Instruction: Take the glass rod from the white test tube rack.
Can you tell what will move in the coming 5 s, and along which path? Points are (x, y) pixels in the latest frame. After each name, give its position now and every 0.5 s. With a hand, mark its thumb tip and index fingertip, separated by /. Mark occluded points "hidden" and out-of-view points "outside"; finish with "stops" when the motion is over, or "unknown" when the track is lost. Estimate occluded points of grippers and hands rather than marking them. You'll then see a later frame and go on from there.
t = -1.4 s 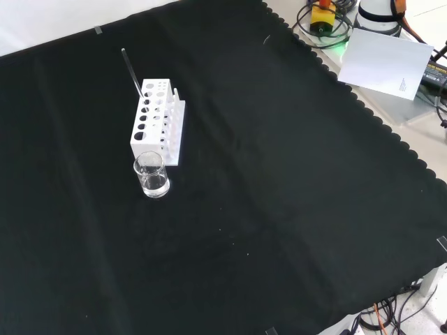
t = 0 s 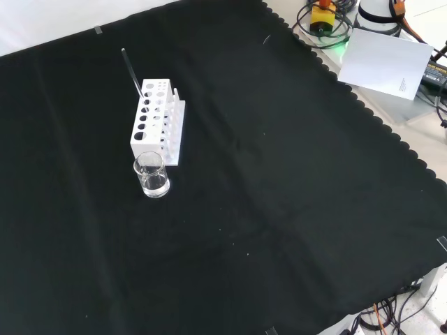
white robot hand: outside outside outside outside outside outside (77, 20)/(117, 27) (85, 29)/(120, 34) (92, 36)/(123, 40) (97, 41)/(126, 45) (106, 48)/(131, 53)

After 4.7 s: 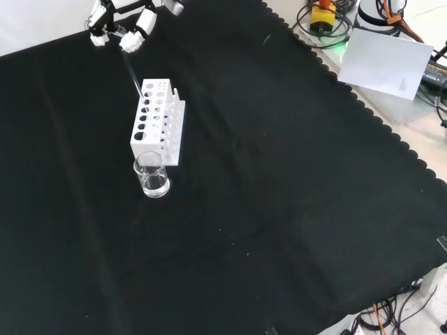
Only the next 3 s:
glass rod: (138, 84) (138, 84) (138, 84) (138, 84) (139, 84) (133, 76) (119, 60)
white robot hand: (99, 43)/(128, 47) (108, 51)/(133, 56) (110, 58)/(135, 61) (119, 62)/(137, 64) (124, 58)/(136, 60) (125, 46)/(137, 49) (121, 23)/(133, 27)

